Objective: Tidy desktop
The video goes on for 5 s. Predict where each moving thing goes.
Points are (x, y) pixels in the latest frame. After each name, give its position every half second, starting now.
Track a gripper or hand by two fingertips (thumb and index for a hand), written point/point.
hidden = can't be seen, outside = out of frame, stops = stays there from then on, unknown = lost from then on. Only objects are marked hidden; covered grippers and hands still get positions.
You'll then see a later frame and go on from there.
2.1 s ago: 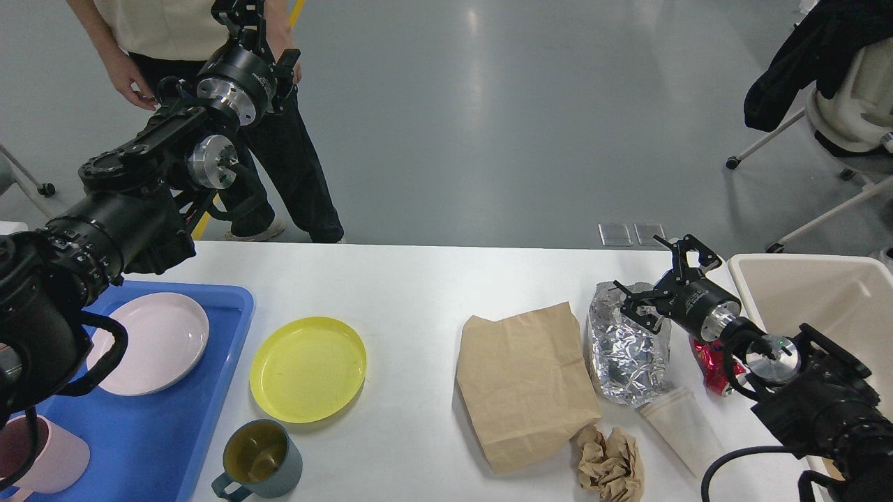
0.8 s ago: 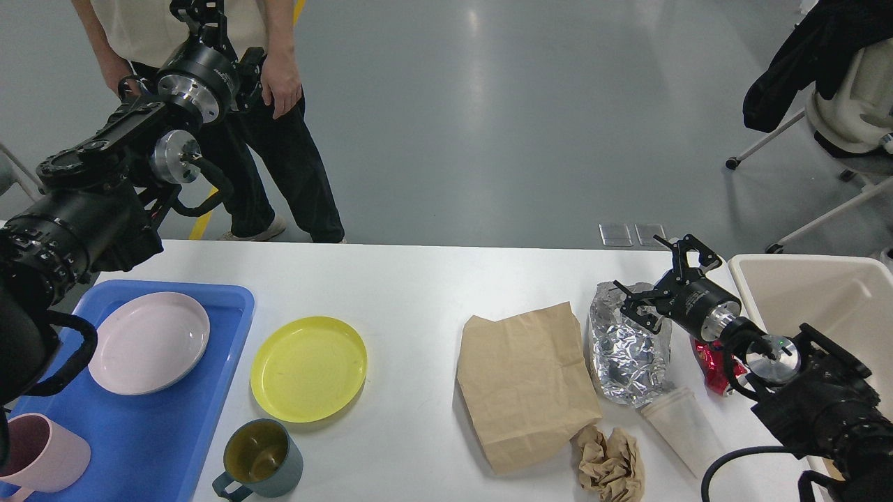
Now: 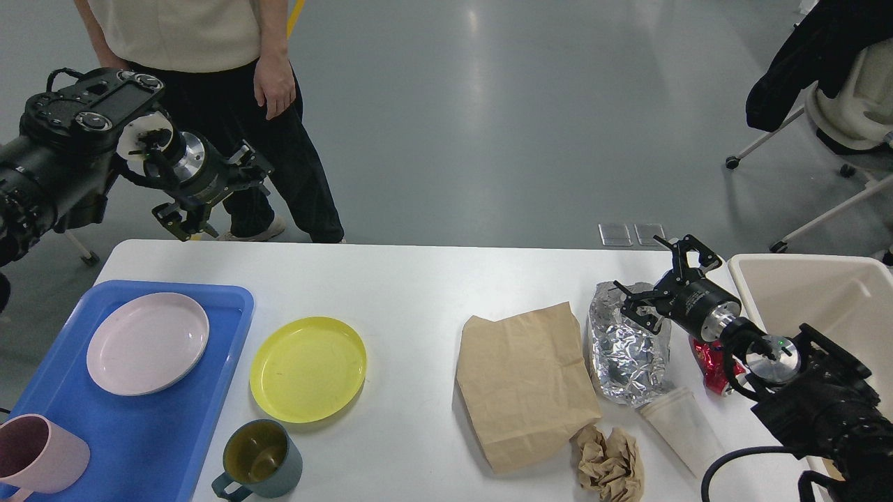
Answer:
dark teal mug: (260, 460) (260, 460) (260, 460) (260, 460) (264, 459) (273, 457) (275, 465) (240, 481) (164, 455) (118, 433) (138, 468)
hand on the right: (260, 105)/(269, 119) (260, 106)/(269, 120) (247, 103)/(256, 119) (214, 104)/(224, 118) outside outside outside outside outside (1, 35)/(6, 49) (12, 37)/(20, 51)
robot's left gripper: (265, 192)/(220, 231) (223, 228)/(158, 251) (251, 334)/(177, 335) (298, 397)/(233, 386) (314, 442)/(250, 437) (319, 450)/(289, 450) (311, 456)/(311, 456) (276, 479)/(276, 479) (190, 436)/(190, 436) (159, 419)/(159, 419) (191, 439)/(138, 454)

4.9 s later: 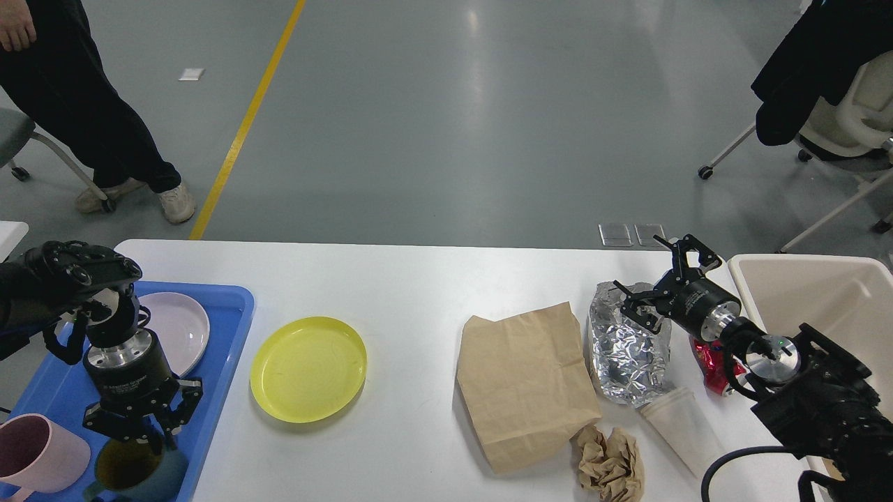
yellow plate: (308, 370) (308, 370) (308, 370) (308, 370) (308, 370) (308, 370) (308, 370) (312, 366) (308, 382) (309, 392) (322, 404)
hand on the right: (1, 36)/(8, 50) (93, 39)/(106, 53) (124, 35)/(135, 46) (100, 47)/(108, 60) (53, 72)/(59, 84) (7, 151)/(10, 161) (13, 173)/(22, 189) (7, 162)/(13, 175) (18, 141)/(18, 155) (21, 142)/(18, 160) outside
robot's left gripper: (189, 440)/(143, 453) (193, 386)/(123, 404) (287, 277)/(227, 255) (394, 327)/(344, 308) (391, 363)/(341, 361) (384, 363)/(347, 363) (388, 367)/(359, 368) (381, 376)/(361, 376) (366, 383)/(364, 383) (365, 388)/(365, 388) (363, 322)/(363, 322)

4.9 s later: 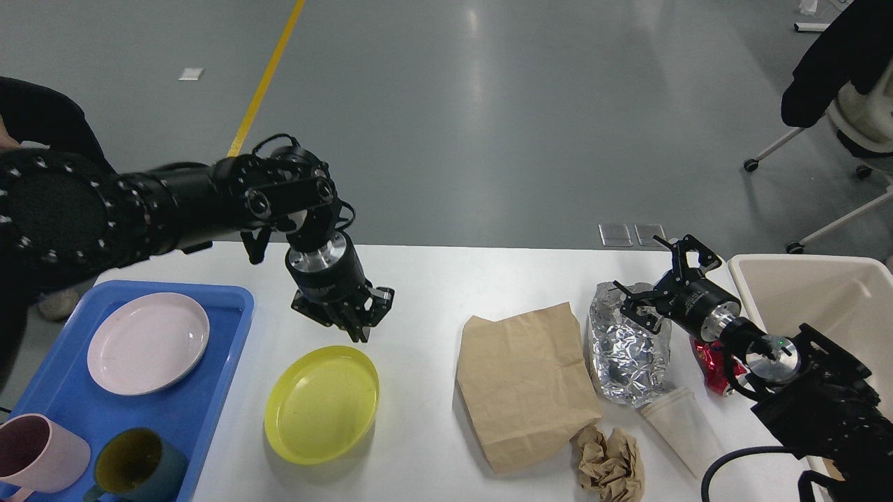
robot's left gripper: (362, 334)/(362, 334) (362, 298)/(362, 298) (363, 292)/(303, 291) (354, 282)/(294, 282) (345, 101)/(275, 107) (318, 110)/(244, 111) (373, 321)/(312, 290) (387, 399)/(332, 384) (407, 372)/(355, 371) (390, 402)/(364, 402) (374, 412)/(374, 412)

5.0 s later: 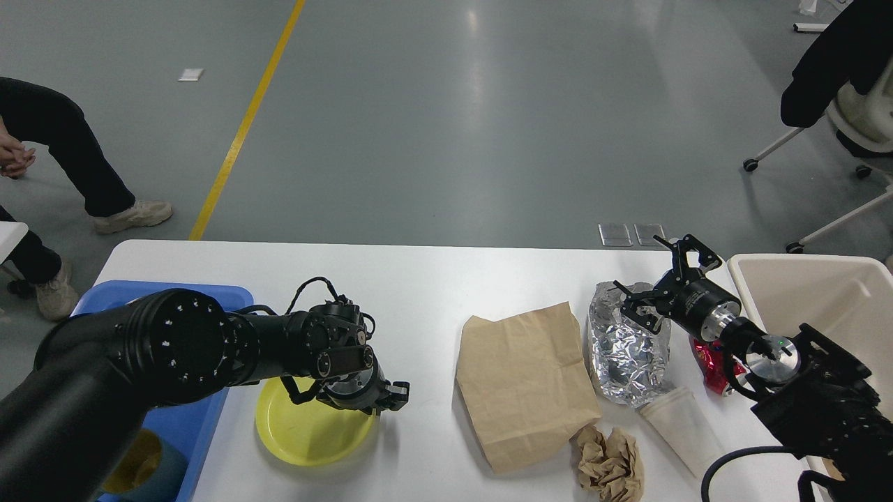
robot's left gripper: (374, 412)/(374, 412) (373, 419)/(373, 419) (374, 355)/(374, 355) (384, 315)/(384, 315) (399, 298)/(338, 295) (390, 225)/(325, 220) (335, 186)/(266, 174) (353, 160)/(283, 152) (458, 344)/(396, 315) (414, 403)/(359, 391) (410, 389)/(361, 385)

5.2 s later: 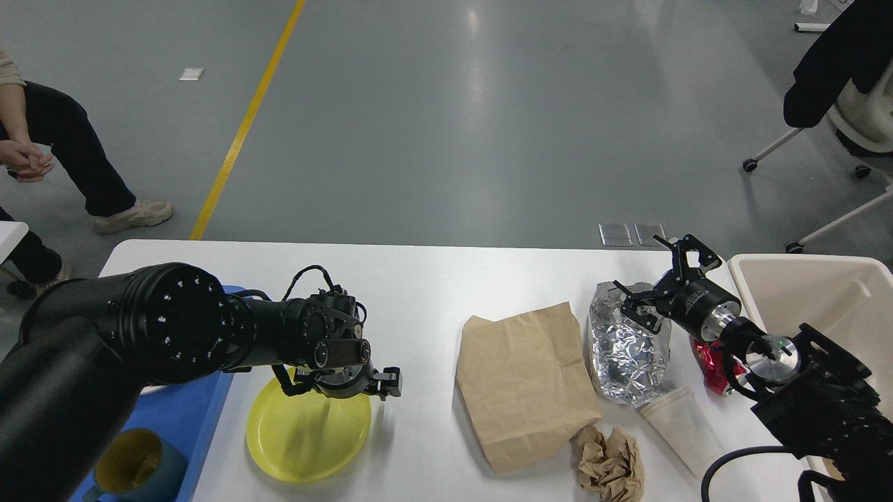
yellow plate: (308, 421) (308, 421) (304, 423) (296, 412) (298, 397) (325, 390) (278, 354) (150, 302) (123, 268) (145, 287) (151, 323)
robot's left gripper: (384, 393)/(336, 390) (371, 385)/(322, 385) (362, 390)/(343, 391) (354, 387)/(354, 387) (353, 389)/(353, 389) (382, 377)/(382, 377) (399, 330)/(399, 330) (208, 272)/(208, 272) (161, 217)/(161, 217) (196, 275)/(196, 275) (199, 312)/(199, 312)

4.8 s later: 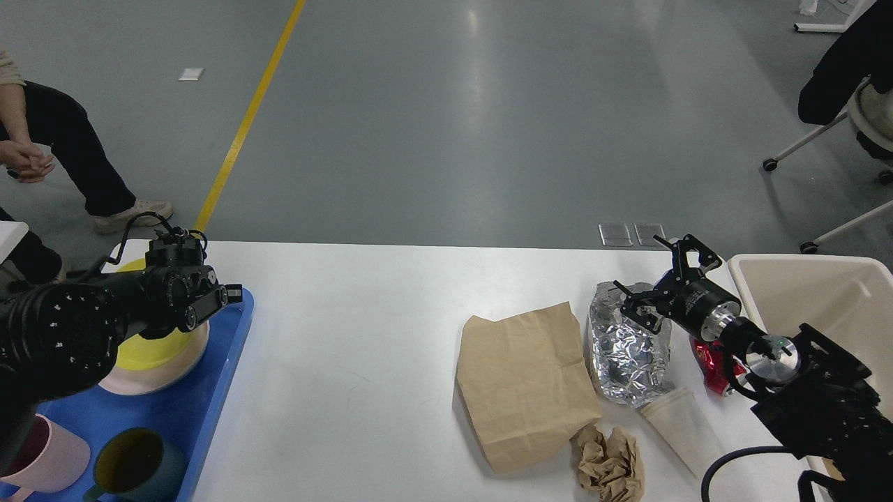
yellow plate: (151, 315) (151, 335) (151, 344) stops
robot's left gripper: (199, 302)/(199, 302) (202, 319)/(202, 319) (217, 326)/(191, 328) (247, 286)/(190, 288) (273, 210)/(205, 193) outside outside outside outside (391, 49)/(437, 100) (362, 166)/(403, 205)

